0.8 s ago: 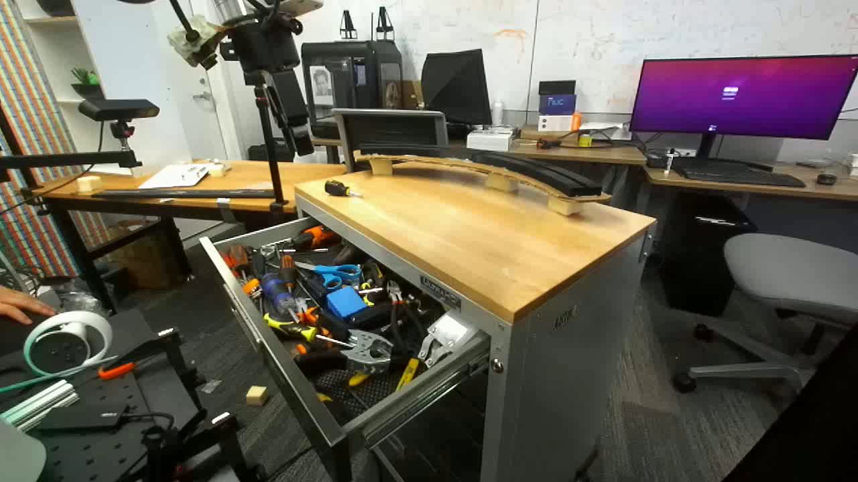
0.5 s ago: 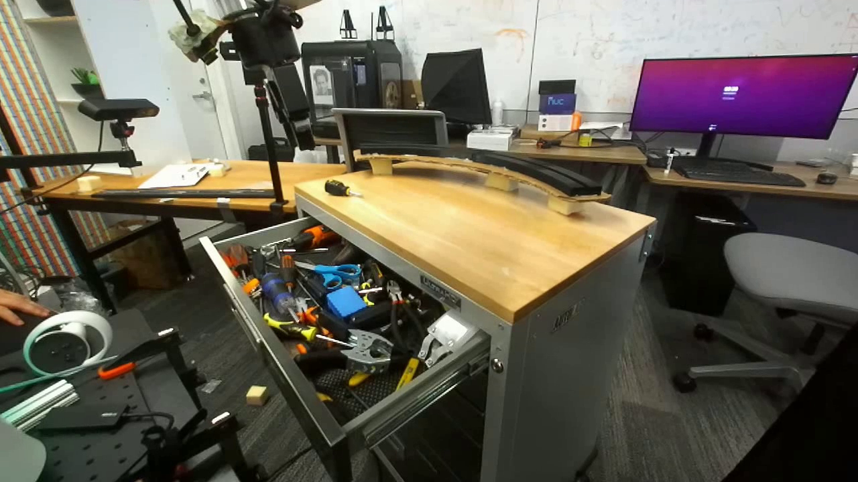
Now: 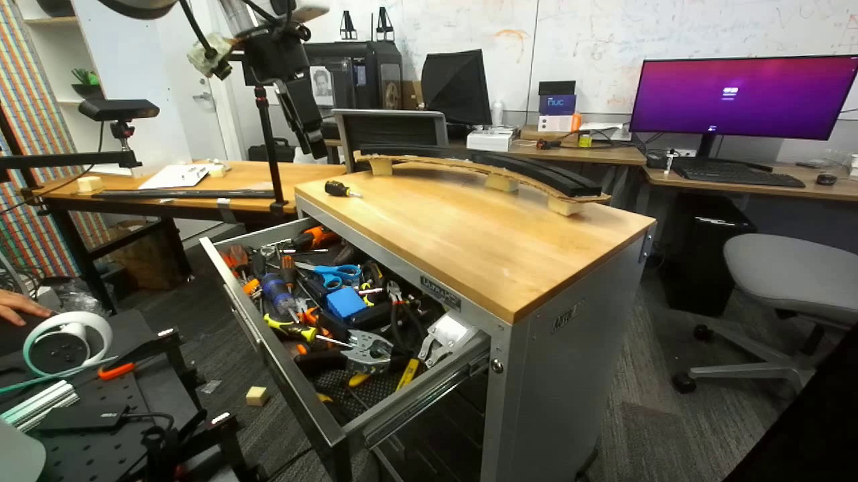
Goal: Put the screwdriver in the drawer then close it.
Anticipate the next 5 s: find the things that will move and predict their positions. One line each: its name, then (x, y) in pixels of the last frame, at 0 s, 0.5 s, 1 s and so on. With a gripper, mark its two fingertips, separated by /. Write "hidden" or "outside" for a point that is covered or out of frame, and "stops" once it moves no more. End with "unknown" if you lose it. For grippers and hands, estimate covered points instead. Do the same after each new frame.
black and yellow stubby screwdriver: (341, 189) (341, 189) (341, 186) (339, 184) (327, 188) (318, 197) (300, 223) (298, 242) (298, 242) (298, 242) hidden
gripper: (324, 158)/(313, 154) (350, 207)/(340, 192) (366, 197)/(356, 185) (346, 182)/(336, 173) (337, 190)/(334, 187) (336, 199)/(335, 198) (302, 219)/(300, 217) (294, 229)/(288, 225) (222, 237)/(232, 230) (187, 302)/(201, 290) (240, 330)/(240, 327)

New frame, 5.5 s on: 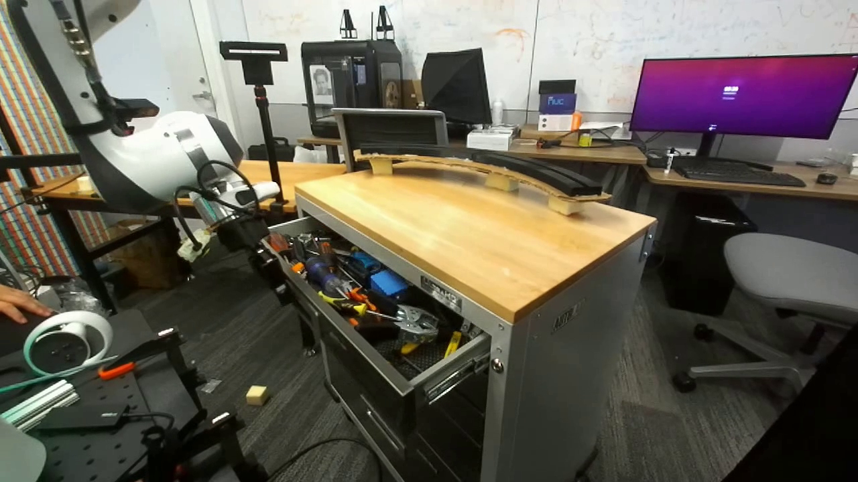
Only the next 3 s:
metal tool drawer: (379, 301) (412, 285) (433, 276) (440, 273) stops
gripper: (289, 303)/(288, 303) (323, 279)/(323, 279) (339, 267)/(339, 267) (352, 262)/(352, 262) (352, 263)/(346, 265) (341, 232)/(328, 235) (316, 166)/(307, 169)

